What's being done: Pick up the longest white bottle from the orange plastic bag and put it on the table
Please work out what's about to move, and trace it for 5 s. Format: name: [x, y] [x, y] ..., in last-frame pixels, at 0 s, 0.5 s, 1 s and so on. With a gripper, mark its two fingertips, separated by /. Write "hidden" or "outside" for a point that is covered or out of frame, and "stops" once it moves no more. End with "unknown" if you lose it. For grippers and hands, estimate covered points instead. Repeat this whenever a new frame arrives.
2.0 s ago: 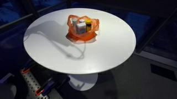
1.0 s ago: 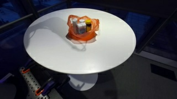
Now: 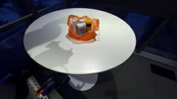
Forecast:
tall slim white bottle: [75, 26] [75, 26] [75, 26] [75, 26] [75, 26] [74, 26] [75, 26] [75, 26] [75, 26] [75, 24] [75, 19]
gripper: [78, 1]/outside [81, 8]/[70, 5] [81, 13]/[70, 9] [84, 22]/[74, 19] [83, 24]/[73, 21] [82, 20]/[72, 17] [81, 20]/[71, 17] [81, 22]/[71, 19] [78, 24]/[69, 22] [76, 23]/[72, 22] [76, 15]/[72, 14]

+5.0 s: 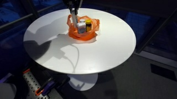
tall slim white bottle: [75, 19] [67, 10] [60, 2] [55, 7] [54, 10] [55, 12] [58, 13] [61, 13] [62, 15] [63, 16] [63, 16]
gripper: [76, 15]/[72, 14] [69, 0]/outside outside [54, 2]/[50, 1] [54, 4]/[50, 3] [55, 8]/[51, 8] [59, 9]/[55, 8] [62, 9]/[59, 8] [63, 11]/[60, 10] [65, 12]/[60, 11] [66, 4]/[56, 2]

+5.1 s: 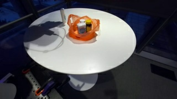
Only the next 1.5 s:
gripper: [66, 3]/[56, 1] outside outside outside

